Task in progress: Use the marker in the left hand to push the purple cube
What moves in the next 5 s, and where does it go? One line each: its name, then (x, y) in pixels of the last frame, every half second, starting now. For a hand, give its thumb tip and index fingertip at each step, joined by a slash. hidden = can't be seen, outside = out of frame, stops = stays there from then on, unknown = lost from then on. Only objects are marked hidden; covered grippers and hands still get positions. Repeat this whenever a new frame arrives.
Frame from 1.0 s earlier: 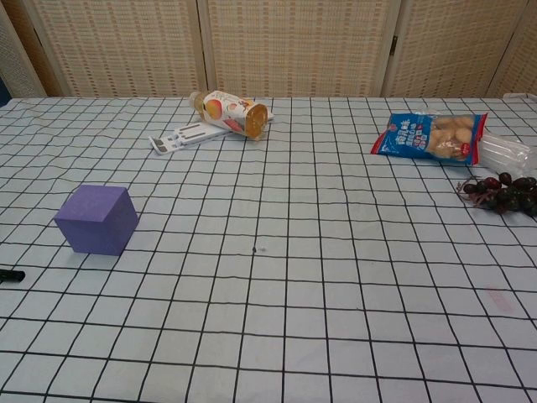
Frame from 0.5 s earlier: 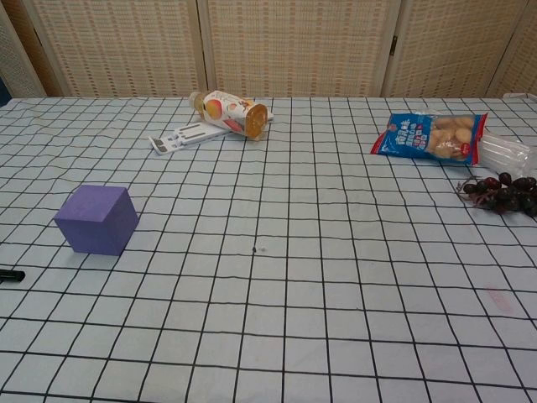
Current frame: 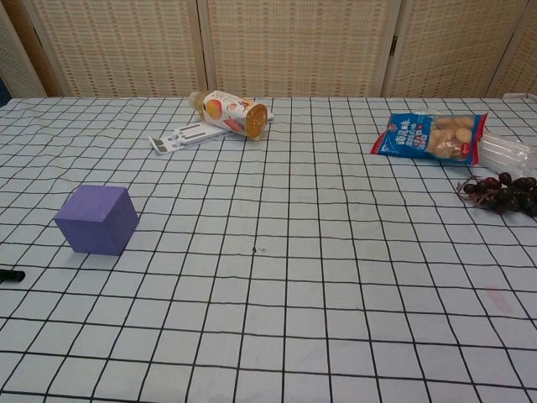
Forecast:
purple cube: (97, 220) (97, 220) (97, 220) (97, 220) (97, 220) (97, 220) (121, 225) (161, 237) (199, 253) (236, 268) (268, 275)
green marker with black cap: (2, 275) (2, 275) (2, 269) (2, 237) (9, 209) (28, 207) (59, 209) (97, 216) (130, 227) (157, 242) (190, 256)
left robot hand: outside outside outside outside outside (16, 213)/(27, 200) (45, 215)/(55, 201) (85, 222)/(96, 208) (118, 233)/(130, 218) (141, 246)/(154, 232) (170, 259)/(183, 245)

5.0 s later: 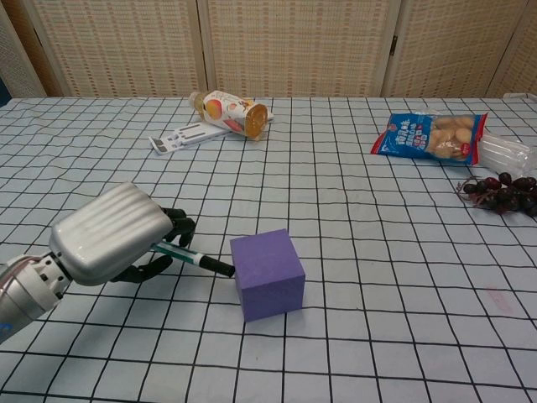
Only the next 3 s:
purple cube: (268, 275) (306, 276) (343, 275) (354, 274) stops
green marker with black cap: (190, 256) (228, 262) (271, 268) (282, 259) (114, 251) (47, 258) (55, 252)
left robot hand: (170, 259)/(183, 245) (206, 264)/(219, 249) (245, 268)/(258, 253) (254, 259)/(266, 244) (96, 254)/(110, 241) (23, 267)/(50, 236) (19, 265)/(66, 210)

